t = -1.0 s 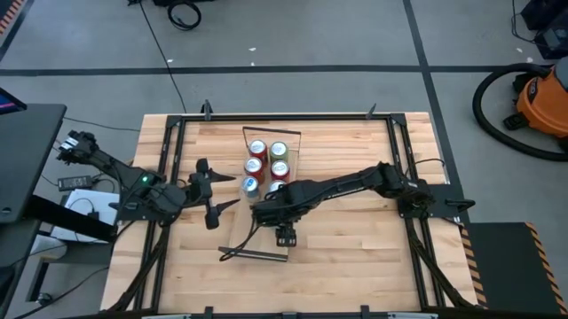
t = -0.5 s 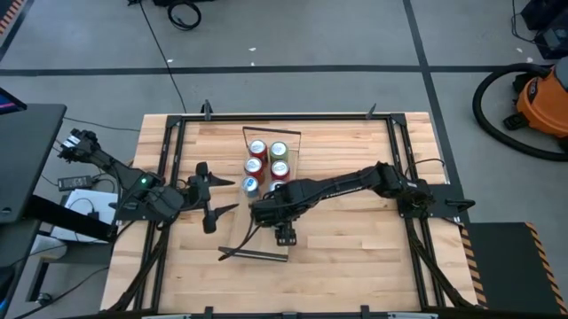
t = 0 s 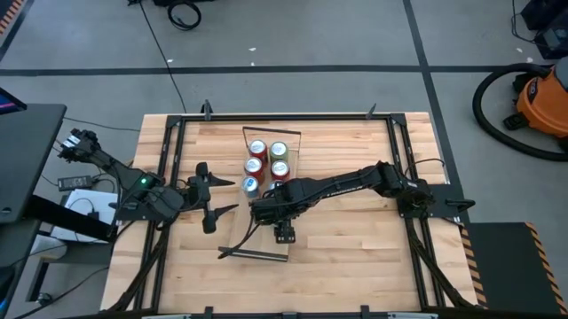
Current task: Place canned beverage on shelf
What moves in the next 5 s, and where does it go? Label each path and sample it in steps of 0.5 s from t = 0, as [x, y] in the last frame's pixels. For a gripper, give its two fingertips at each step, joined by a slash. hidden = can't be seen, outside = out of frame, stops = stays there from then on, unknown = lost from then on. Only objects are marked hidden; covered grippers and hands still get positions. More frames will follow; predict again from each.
robot's left gripper: [235, 183]/[239, 204] [235, 183]/[239, 204] [235, 181]/[238, 203] [235, 180]/[239, 199] [233, 182]/[235, 197] [218, 165]/[221, 177] [216, 160]/[219, 171] [218, 166]/[221, 177] [218, 173]/[219, 183] stops
robot's right gripper: [280, 228]/[280, 205] [276, 221]/[277, 198] [269, 202]/[272, 176] [286, 187]/[291, 161] [313, 171]/[319, 147] [329, 162]/[335, 142] [336, 153]/[342, 137] [341, 156]/[348, 142] [346, 156]/[353, 148] stops

